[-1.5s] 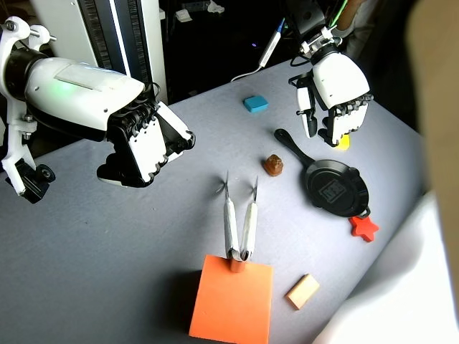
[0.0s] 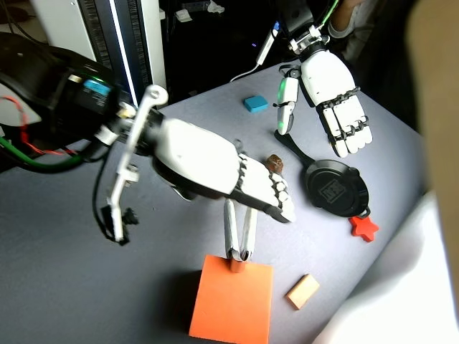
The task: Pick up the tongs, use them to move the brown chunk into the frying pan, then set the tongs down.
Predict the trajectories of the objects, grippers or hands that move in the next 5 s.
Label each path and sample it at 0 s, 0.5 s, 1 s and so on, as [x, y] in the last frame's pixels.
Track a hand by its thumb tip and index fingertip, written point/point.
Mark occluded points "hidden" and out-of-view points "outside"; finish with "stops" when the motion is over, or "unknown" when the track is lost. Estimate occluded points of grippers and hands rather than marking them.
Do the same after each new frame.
white-handled metal tongs: [240, 221] [240, 221] [240, 221] [240, 220] [239, 220] [238, 217] [239, 205] [240, 193] [240, 177] [241, 163] [247, 162]
left robot hand: [224, 178]/[285, 201] [221, 194]/[290, 217] [218, 210]/[294, 233] [218, 220]/[292, 243] [222, 223]/[282, 243] [225, 222]/[274, 241] [226, 209]/[269, 227] [227, 195]/[265, 214] [225, 185]/[260, 202] [224, 177]/[257, 193] [233, 174]/[260, 192]
right robot hand: [282, 133]/[342, 155] [280, 132]/[339, 153] [278, 131]/[335, 151] [277, 130]/[335, 150] [279, 130]/[337, 150] [280, 130]/[340, 150] [283, 131]/[342, 150] [285, 132]/[344, 150] [299, 129]/[356, 149] [308, 128]/[365, 147] [305, 127]/[363, 147]

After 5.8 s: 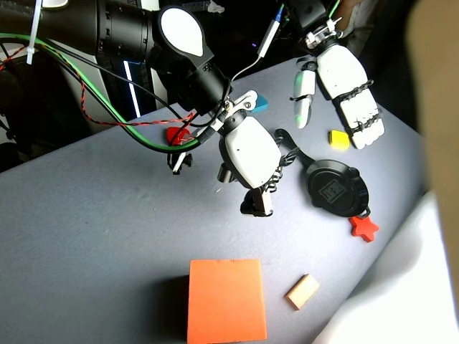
white-handled metal tongs: [257, 161] [253, 165] [249, 169] [249, 166] [249, 169] [248, 171] [248, 172] [243, 169] [273, 170] [301, 185] [306, 193]
brown food chunk: hidden hidden [273, 165] [273, 165] [273, 164] [273, 163] [277, 168] [275, 169] [303, 167] [328, 180] [330, 191]
left robot hand: [247, 168]/[266, 190] [244, 172]/[262, 195] [240, 175]/[257, 200] [240, 171]/[258, 196] [240, 173]/[256, 197] [240, 175]/[254, 199] [238, 175]/[245, 197] [233, 170]/[236, 193] [263, 172]/[267, 196] [291, 188]/[297, 211] [296, 197]/[304, 220]
right robot hand: [300, 127]/[359, 147] [296, 127]/[354, 148] [289, 127]/[346, 148] [295, 128]/[351, 148] [296, 128]/[353, 148] [297, 128]/[354, 148] [297, 128]/[355, 148] [302, 128]/[360, 146] [315, 128]/[373, 142] [329, 127]/[386, 137] [334, 126]/[391, 134]

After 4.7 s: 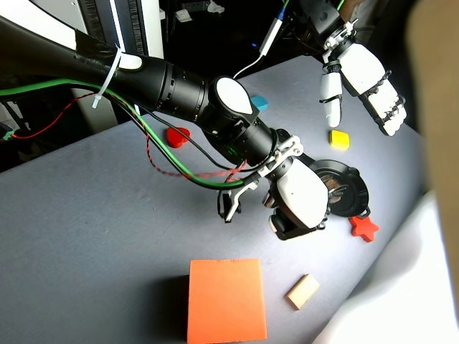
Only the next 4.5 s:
white-handled metal tongs: [306, 193] [307, 193] [304, 191] [285, 176] [242, 167] [226, 179] [223, 184] [222, 189] stops
left robot hand: [296, 197]/[301, 219] [297, 197]/[306, 221] [295, 194]/[305, 221] [276, 178]/[284, 210] [232, 167]/[242, 198] [219, 175]/[231, 209] [214, 175]/[243, 215] [209, 176]/[245, 217] [196, 163]/[227, 205] [174, 143]/[164, 172]
right robot hand: [334, 126]/[390, 134] [334, 127]/[391, 134] [334, 127]/[391, 135] [331, 126]/[388, 135] [314, 125]/[372, 138] [287, 128]/[345, 148] [278, 129]/[336, 150] [277, 128]/[334, 150] [278, 128]/[336, 150] [285, 128]/[311, 131]

